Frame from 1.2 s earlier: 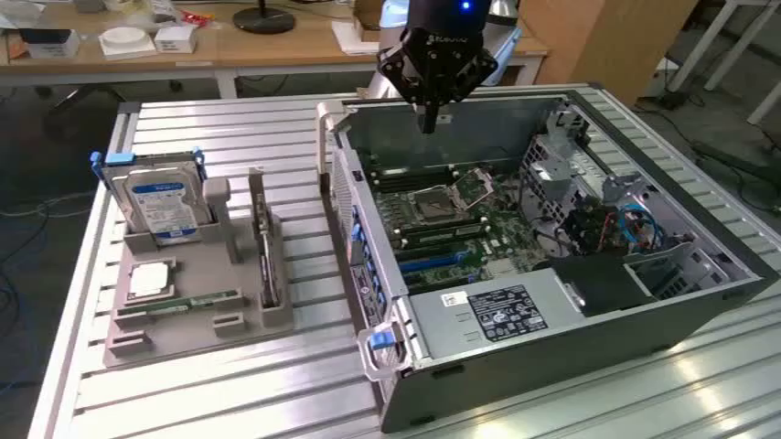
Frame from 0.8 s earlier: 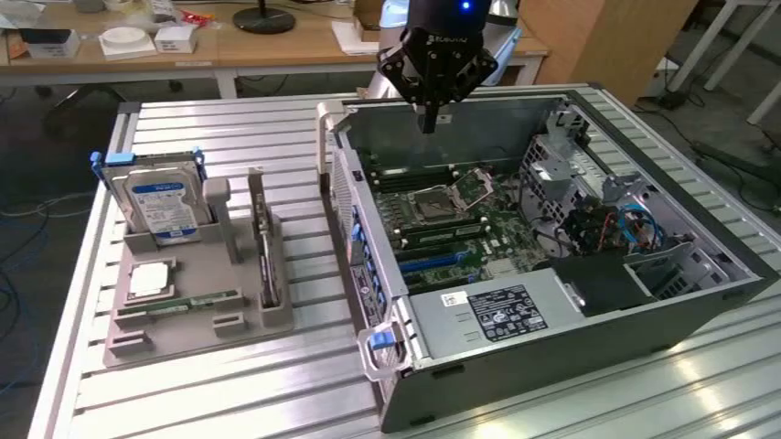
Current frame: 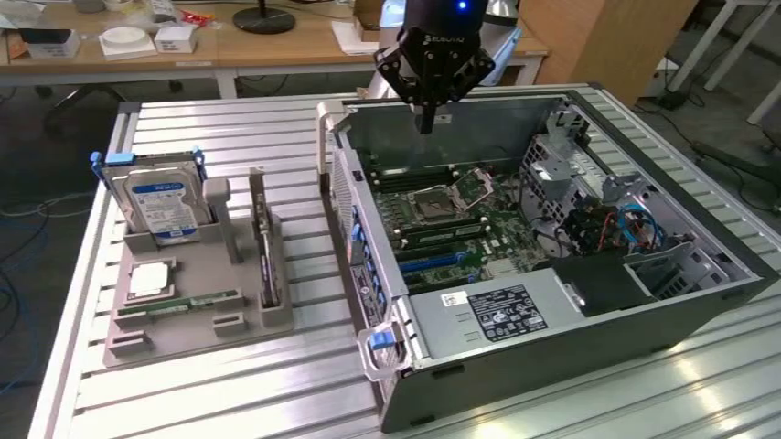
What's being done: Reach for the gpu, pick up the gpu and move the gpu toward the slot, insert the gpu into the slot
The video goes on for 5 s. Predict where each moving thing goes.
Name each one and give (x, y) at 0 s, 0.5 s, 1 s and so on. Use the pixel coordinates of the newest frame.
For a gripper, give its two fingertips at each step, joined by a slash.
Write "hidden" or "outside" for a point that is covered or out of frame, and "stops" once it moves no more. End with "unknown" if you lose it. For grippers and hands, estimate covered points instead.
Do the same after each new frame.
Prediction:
gripper: (422, 131)/(422, 131) (415, 132)/(415, 132) (410, 132)/(410, 132) (403, 133)/(403, 133) (396, 133)/(395, 133) (391, 134)/(390, 134) (385, 134)/(385, 134) (381, 135)/(381, 135) (377, 135)/(376, 135) (373, 135)/(373, 136) (369, 136)/(369, 136)

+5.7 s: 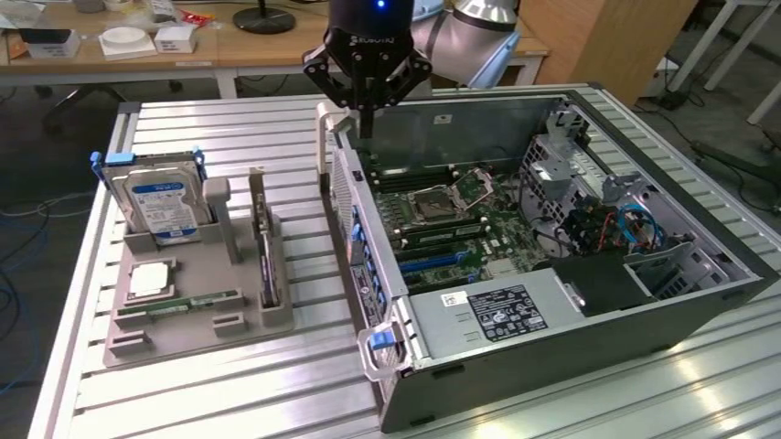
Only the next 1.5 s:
gripper: (364, 136)/(363, 136) (359, 137)/(359, 137) (355, 137)/(355, 137) (346, 138)/(346, 138)

